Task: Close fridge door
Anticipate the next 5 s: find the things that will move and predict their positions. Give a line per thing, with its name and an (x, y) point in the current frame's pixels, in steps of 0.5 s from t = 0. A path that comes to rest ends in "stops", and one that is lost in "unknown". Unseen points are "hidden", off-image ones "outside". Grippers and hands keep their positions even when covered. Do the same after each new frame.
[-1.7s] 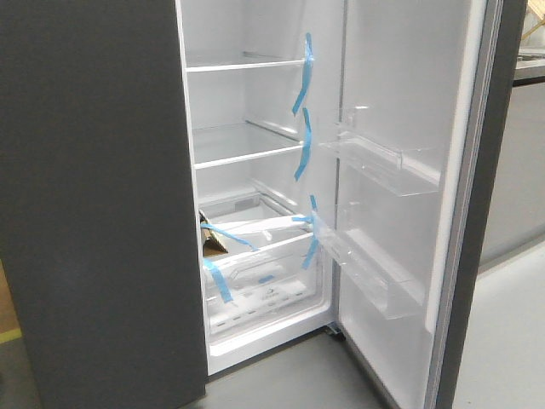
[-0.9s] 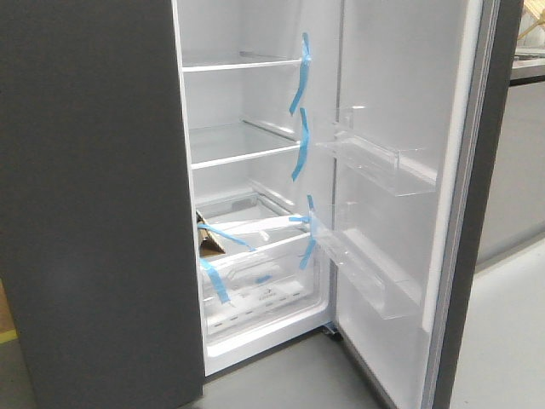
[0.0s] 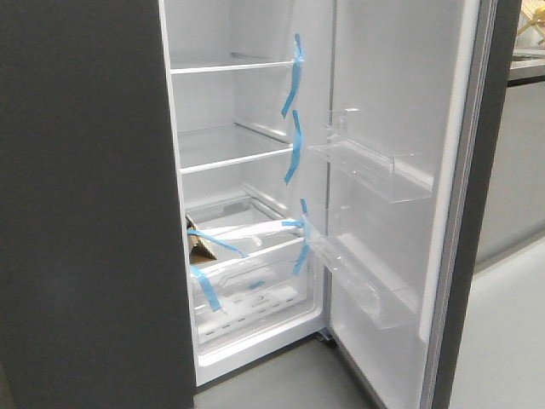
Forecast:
dark gray fridge door: (409, 189) (398, 192) (388, 196) (381, 200) (381, 205) (379, 208) (375, 209) stops

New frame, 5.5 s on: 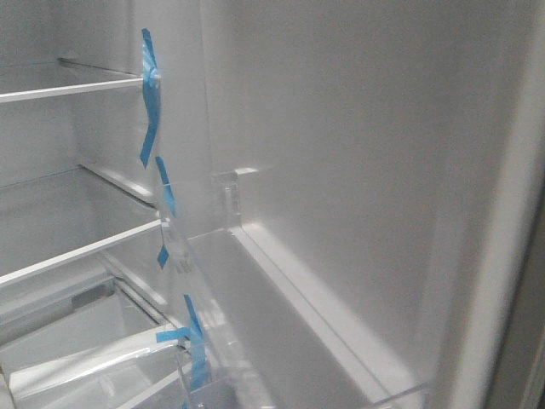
dark gray fridge door: (370, 210) (254, 202) (158, 201) (137, 204) stops

